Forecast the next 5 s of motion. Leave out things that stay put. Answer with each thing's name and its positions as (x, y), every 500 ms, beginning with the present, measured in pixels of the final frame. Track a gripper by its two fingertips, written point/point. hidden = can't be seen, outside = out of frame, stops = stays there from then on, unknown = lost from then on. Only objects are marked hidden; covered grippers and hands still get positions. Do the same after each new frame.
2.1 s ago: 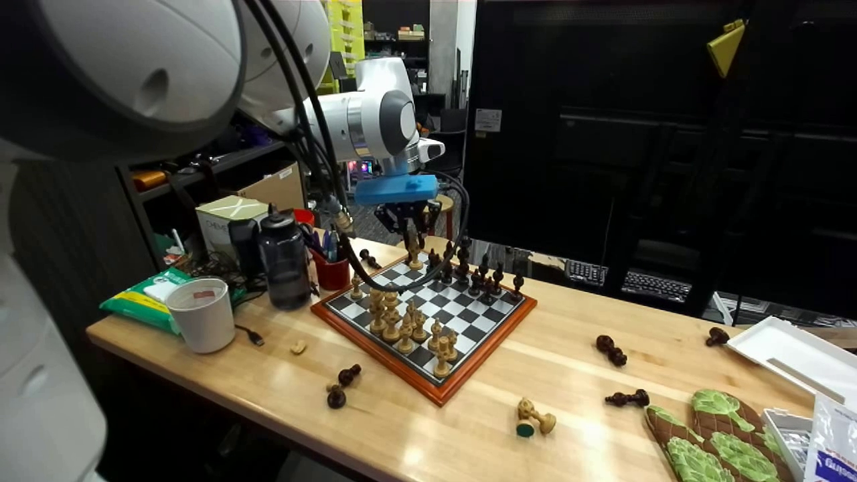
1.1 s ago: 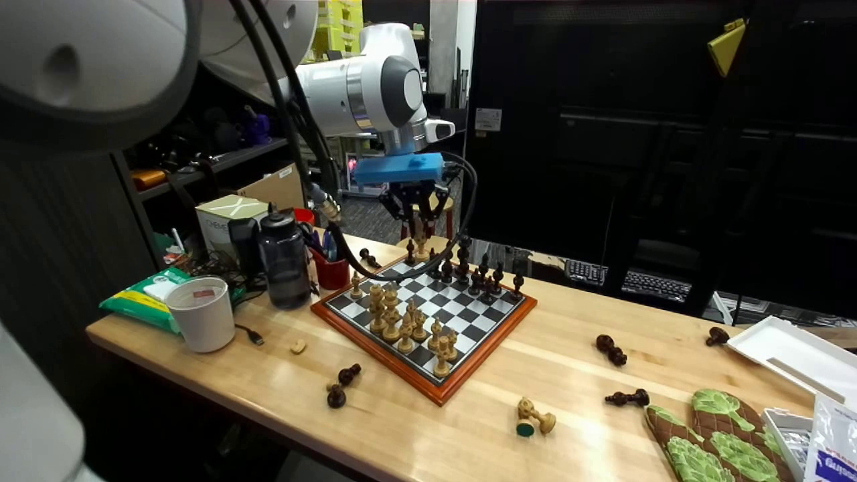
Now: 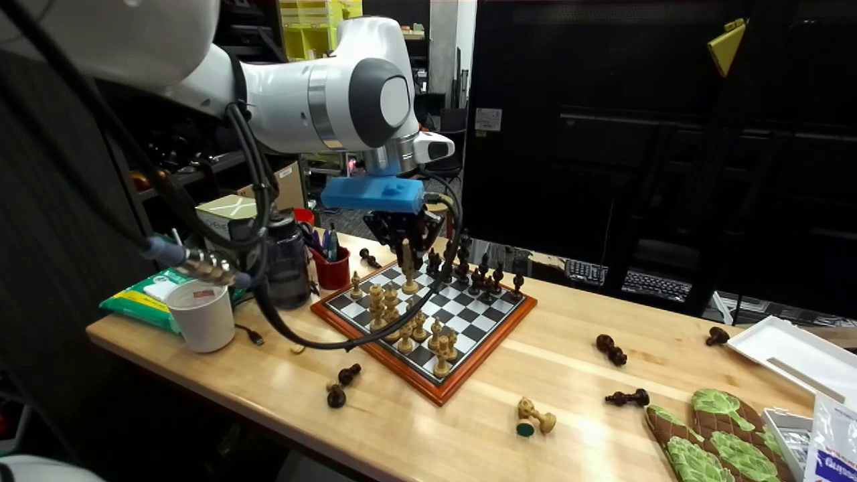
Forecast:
tall light wooden chess piece: (408, 268) (415, 284) (415, 295) (415, 305) (416, 313) (418, 318) (419, 321) (419, 322) (420, 325) (420, 329) (422, 333)
gripper: (419, 268)/(406, 267) (426, 287)/(413, 284) (427, 298)/(414, 295) (425, 308)/(413, 305) (426, 314)/(413, 311) (428, 318)/(415, 315) (429, 322)/(417, 318) (430, 322)/(417, 319) (429, 326)/(417, 323) stops

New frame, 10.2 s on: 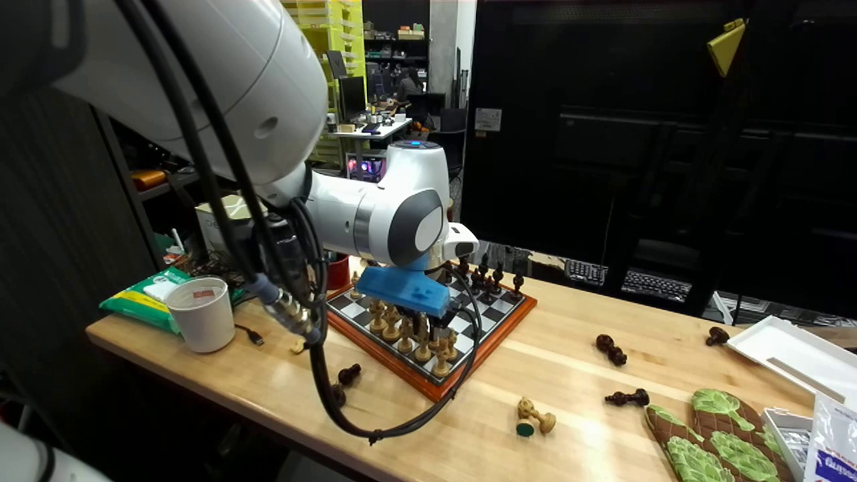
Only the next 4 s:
gripper: (434, 338)/(419, 333) (433, 338)/(420, 334) (435, 336)/(419, 331) (435, 330)/(422, 326) (437, 325)/(423, 321) (437, 316)/(423, 312) (436, 304)/(423, 301) (430, 277)/(395, 271) (397, 246)/(353, 235)

